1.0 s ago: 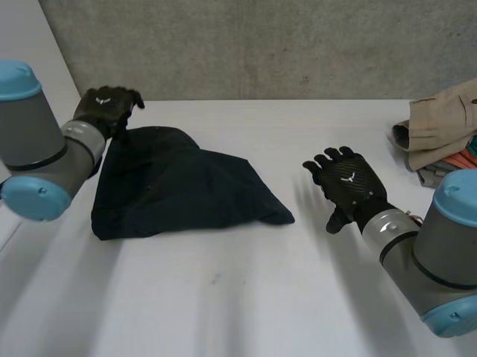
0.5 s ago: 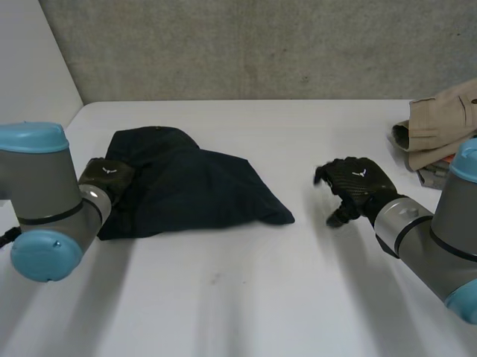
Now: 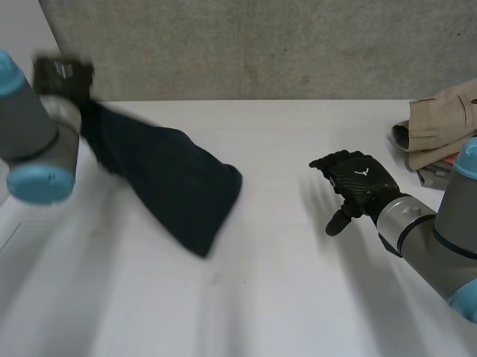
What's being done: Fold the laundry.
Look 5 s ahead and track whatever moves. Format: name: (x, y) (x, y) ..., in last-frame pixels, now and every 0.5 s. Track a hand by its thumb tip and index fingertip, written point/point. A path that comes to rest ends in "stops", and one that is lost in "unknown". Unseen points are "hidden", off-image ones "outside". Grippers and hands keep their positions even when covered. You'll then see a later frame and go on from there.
black shorts: (168, 172) (206, 199) (214, 202) (222, 170) (233, 131) (244, 93) (248, 76) (244, 165) (244, 177) (244, 172) (250, 193)
left robot hand: (86, 104)/(92, 93) (229, 149)/(259, 116) (174, 231)/(189, 194) (147, 181)/(155, 151) (139, 96)/(145, 76) (130, 11)/(134, 0) (135, 60)/(142, 46) (139, 194)/(153, 161) (141, 244)/(162, 200) (153, 210)/(170, 182) (130, 232)/(158, 208)
right robot hand: (329, 232)/(310, 165) (357, 205)/(347, 137) (323, 227)/(283, 171) (325, 181)/(286, 137) (339, 114)/(313, 81) (354, 48)/(339, 26) (357, 72)/(340, 52) (346, 207)/(324, 164) (329, 238)/(306, 199) (317, 210)/(293, 182) (347, 248)/(319, 219)

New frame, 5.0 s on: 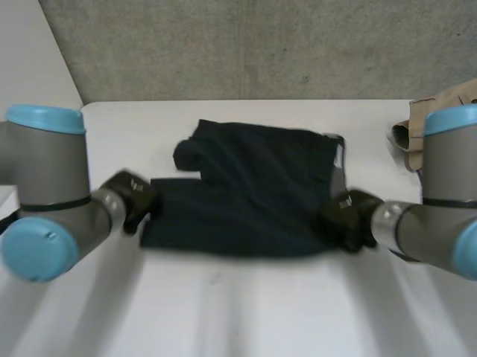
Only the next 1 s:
black shorts: (250, 193) (271, 228) (277, 222)
left robot hand: (130, 232)/(158, 208) (141, 264)/(175, 212) (167, 264)/(190, 228)
right robot hand: (347, 248)/(319, 219) (361, 269)/(332, 234) (368, 267)/(341, 229)

